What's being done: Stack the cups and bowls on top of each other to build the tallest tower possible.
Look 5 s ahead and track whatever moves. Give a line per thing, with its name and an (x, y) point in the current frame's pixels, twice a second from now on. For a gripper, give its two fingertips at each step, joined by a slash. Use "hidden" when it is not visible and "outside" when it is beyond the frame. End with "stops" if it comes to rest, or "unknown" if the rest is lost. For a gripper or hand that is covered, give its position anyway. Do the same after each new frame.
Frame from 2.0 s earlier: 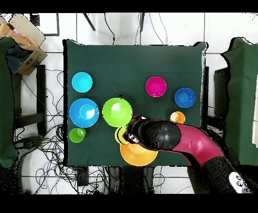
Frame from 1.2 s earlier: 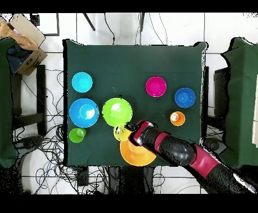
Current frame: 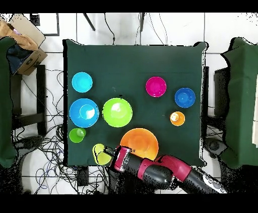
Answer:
yellow cup: (102, 154) (104, 148) (107, 142) (107, 133) (109, 129) (121, 131) (120, 131) (120, 132) (120, 132) hidden (104, 152)
large orange bowl: (139, 147) (139, 147) (139, 147) (139, 147) (139, 147) (141, 148) (143, 149) (143, 149) (144, 151) stops
gripper: (105, 149)/(105, 149) (106, 144)/(106, 144) (108, 139)/(108, 139) (107, 130)/(107, 130) (112, 127)/(112, 127) (125, 127)/(125, 127) (121, 127)/(121, 127) (120, 128)/(120, 128) (124, 134)/(124, 134) (114, 145)/(114, 145) (110, 143)/(110, 143)

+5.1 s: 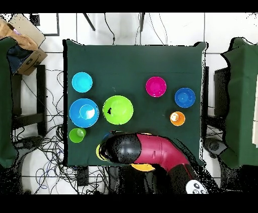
yellow cup: (104, 152) (117, 143) (121, 138) (116, 137) (98, 137) hidden (101, 126) (104, 123) (110, 120) (115, 118) (115, 117)
gripper: (112, 142)/(112, 142) (124, 135)/(124, 135) (128, 130)/(128, 130) (122, 131)/(122, 131) (96, 129)/(96, 129) (100, 122)/(100, 122) (106, 119)/(106, 119) (109, 116)/(109, 116) (117, 113)/(117, 113) stops

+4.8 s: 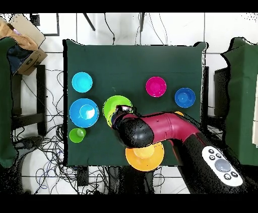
yellow cup: (115, 118) (114, 116) (113, 115) (115, 114) (116, 113) (118, 110) (119, 109) (118, 109) (118, 110) (118, 110) (120, 111)
gripper: (118, 112)/(118, 112) (116, 109)/(116, 109) (115, 110)/(115, 110) (116, 110)/(116, 110) (118, 109)/(118, 109) (120, 106)/(120, 106) (120, 104)/(120, 104) (119, 106)/(119, 106) (117, 108)/(118, 104) (119, 110)/(120, 102) (122, 105)/(124, 98)

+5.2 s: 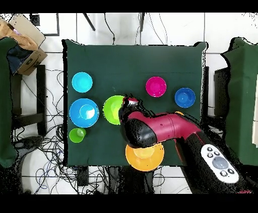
gripper: (125, 104)/(127, 96) (125, 105)/(128, 96) (123, 105)/(126, 95) (131, 103)/(134, 94) (143, 108)/(146, 100) (140, 112)/(143, 104) (137, 112)/(139, 104) (134, 111)/(135, 103) (139, 112)/(141, 105) (143, 119)/(145, 111) (141, 119)/(142, 111)

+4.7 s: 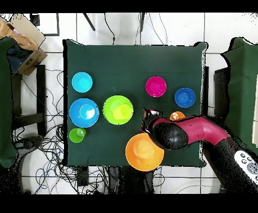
gripper: (142, 119)/(144, 111) (141, 119)/(142, 112) (144, 120)/(144, 112) (144, 121)/(144, 114) (141, 125)/(140, 118) (135, 128)/(134, 122) (145, 121)/(147, 113) (147, 122)/(149, 113) (140, 133)/(140, 124) (151, 152)/(153, 143) (155, 161)/(156, 152)

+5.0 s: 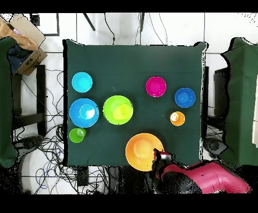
gripper: (155, 161)/(156, 152) (144, 163)/(144, 154) (136, 167)/(136, 159) (130, 171)/(129, 164) (126, 173)/(125, 166) (130, 172)/(130, 166) (133, 159)/(134, 152) (140, 152)/(142, 146) (141, 159)/(142, 154) (141, 166)/(140, 160) (141, 166)/(140, 160)

